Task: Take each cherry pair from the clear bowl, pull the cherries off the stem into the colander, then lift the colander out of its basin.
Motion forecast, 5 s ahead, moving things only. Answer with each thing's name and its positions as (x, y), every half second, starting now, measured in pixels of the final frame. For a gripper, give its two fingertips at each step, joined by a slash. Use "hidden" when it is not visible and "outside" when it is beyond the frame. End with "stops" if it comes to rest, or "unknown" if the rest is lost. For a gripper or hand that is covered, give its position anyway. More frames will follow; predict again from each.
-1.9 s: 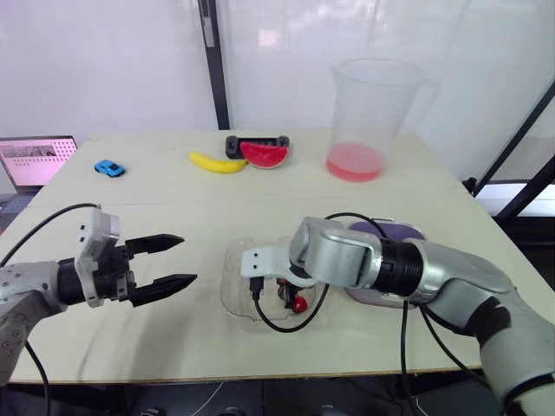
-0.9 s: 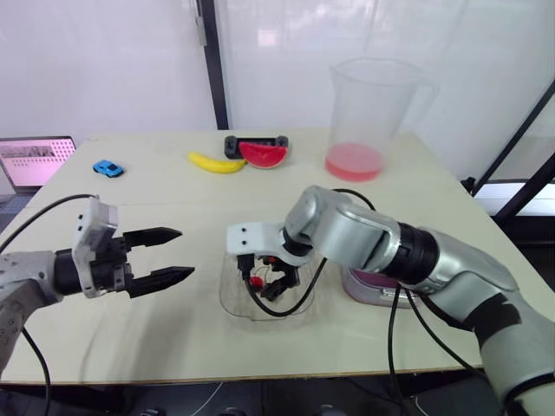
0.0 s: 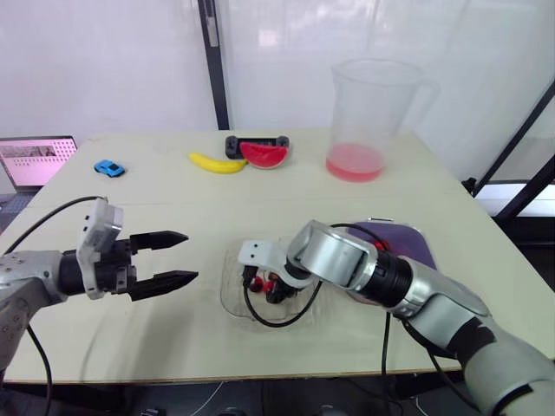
red cherry: (270, 287) (268, 285) (276, 269) (270, 244) (265, 220) (265, 223) (266, 226) (284, 235) (285, 236) stops
red cherry: (256, 284) (256, 284) (260, 270) (253, 249) (246, 228) (245, 231) (244, 235) (260, 244) (263, 243) stops
green cherry stem: (264, 273) (264, 272) (265, 256) (255, 233) (245, 210) (244, 218) (242, 220) (258, 229) (261, 228) (263, 228) (266, 228)
left gripper: (189, 237)/(199, 274) (186, 236)/(197, 270) (183, 237)/(194, 270) (213, 215)/(225, 242) (244, 192)/(255, 215) (258, 205)/(258, 207) (256, 207)/(256, 210) (273, 215)/(273, 218) (276, 214)/(276, 217) (279, 213)/(279, 216) (282, 213)/(282, 215)
right gripper: (273, 278)/(269, 300) (270, 279)/(270, 293) (277, 263)/(277, 276) (270, 236)/(271, 250) (263, 209)/(265, 224) (263, 211)/(265, 225) (296, 208)/(296, 250) (320, 185)/(317, 218) (303, 201)/(301, 228) (287, 218)/(286, 238) (276, 226)/(276, 246)

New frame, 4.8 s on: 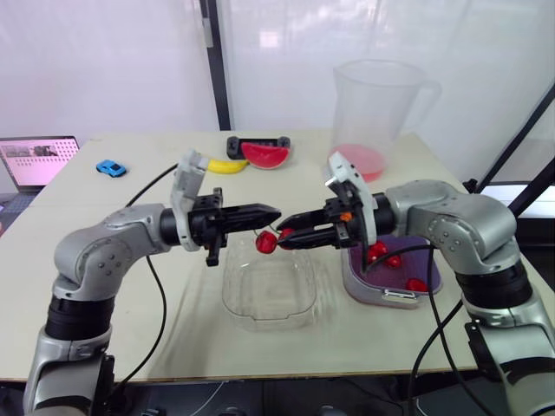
red cherry: (288, 238) (291, 237) (293, 236) (293, 236) (319, 237) (363, 240) (396, 254) (391, 270) (388, 267) stops
red cherry: (266, 243) (268, 243) (269, 243) (269, 242) (269, 242) (268, 241) (268, 241) (265, 245) (265, 232) (270, 233) (271, 232)
green cherry stem: (265, 228) (267, 228) (269, 228) (269, 228) (269, 228) (271, 227) (271, 227) (269, 231) (269, 218) stops
right gripper: (277, 228)/(277, 244) (276, 223)/(276, 249) (275, 225)/(276, 248) (279, 229)/(278, 246) (310, 231)/(306, 247) (359, 233)/(353, 248) (396, 246)/(388, 260) (399, 221)/(398, 256) (346, 192)/(342, 222) (280, 211)/(272, 247) (265, 218)/(257, 245)

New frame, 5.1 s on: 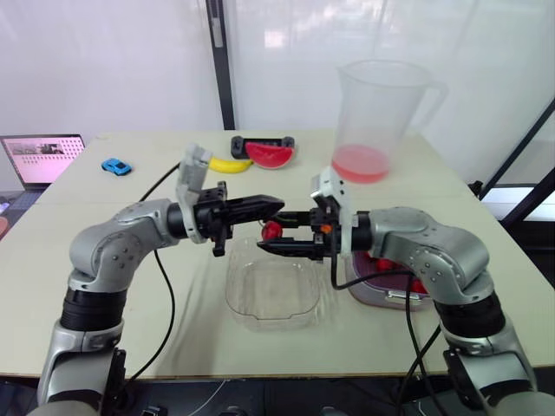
red cherry: (271, 232) (272, 232) (331, 248) (390, 265) (408, 287) (412, 293) (410, 292) (410, 292) (411, 292) (412, 293) hidden
green cherry stem: (273, 219) (272, 218) (271, 223) (270, 228) (261, 232) (177, 261) (132, 282) stops
left gripper: (284, 203)/(284, 205) (284, 203)/(284, 205) (281, 207)/(281, 210) (277, 211)/(277, 214) (268, 216)/(268, 218) (183, 246)/(182, 248) (137, 263)/(136, 266) (134, 245)/(132, 254) (173, 212)/(175, 241) (219, 206)/(213, 240) (240, 219)/(231, 257)
right gripper: (265, 218)/(257, 244) (265, 225)/(258, 240) (322, 236)/(316, 256) (380, 247)/(375, 272) (385, 184)/(389, 219) (362, 181)/(373, 218) (351, 191)/(366, 233) (357, 195)/(367, 235) (391, 210)/(387, 246) (437, 248)/(426, 287) (425, 271)/(411, 309)

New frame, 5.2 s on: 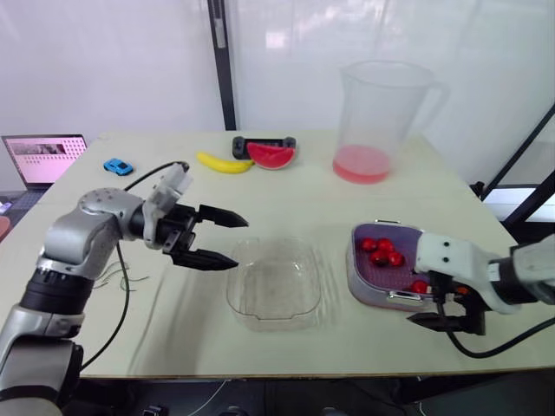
red cherry: (379, 257) (379, 257) (380, 257) (384, 251) (388, 244) (388, 241) (390, 243) (390, 240) (384, 229) (367, 214) (330, 215)
purple colander: (398, 263) (398, 263) (400, 263) (403, 256) (405, 249) (405, 246) (407, 247) (406, 244) (400, 234) (381, 217) (339, 214)
red cherry: (369, 244) (369, 245) (372, 246) (377, 238) (382, 230) (382, 227) (383, 229) (382, 226) (377, 215) (358, 201) (320, 204)
red cherry: (385, 246) (385, 246) (388, 247) (393, 240) (398, 233) (398, 229) (402, 232) (402, 231) (398, 220) (395, 204) hidden
red cherry: (395, 259) (395, 259) hidden hidden hidden (405, 243) (408, 245) (407, 244) (403, 232) (401, 216) hidden
left gripper: (249, 224)/(238, 264) (245, 230)/(240, 270) (244, 228)/(240, 269) (249, 222)/(245, 262) (254, 217)/(250, 255) (255, 216)/(251, 254) (255, 215)/(251, 253) (255, 215)/(252, 253) (249, 213)/(248, 250) (228, 213)/(233, 250) (199, 224)/(211, 260)
right gripper: (420, 280)/(406, 318) (398, 283)/(390, 300) (395, 288)/(391, 298) (399, 282)/(394, 294) (402, 276)/(397, 289) (402, 273)/(398, 288) (406, 274)/(402, 289) (405, 272)/(400, 286) (401, 260)/(397, 274) (386, 238)/(383, 254) (348, 228)/(345, 251)

